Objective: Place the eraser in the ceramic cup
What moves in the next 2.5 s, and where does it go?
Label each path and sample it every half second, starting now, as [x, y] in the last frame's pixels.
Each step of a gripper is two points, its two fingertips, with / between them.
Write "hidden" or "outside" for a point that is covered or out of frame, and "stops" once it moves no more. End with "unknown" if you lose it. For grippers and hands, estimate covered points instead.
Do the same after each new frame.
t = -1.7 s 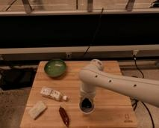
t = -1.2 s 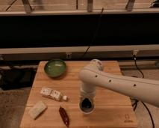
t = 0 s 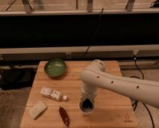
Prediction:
black eraser: [87, 104] [88, 107] [88, 109] [87, 108] [87, 107] [87, 107]
robot's right gripper: [87, 104]/[86, 104] [88, 107]/[86, 107] [91, 109]/[82, 108] [97, 109]/[76, 107] [98, 108]/[77, 106] [99, 104]/[78, 103]

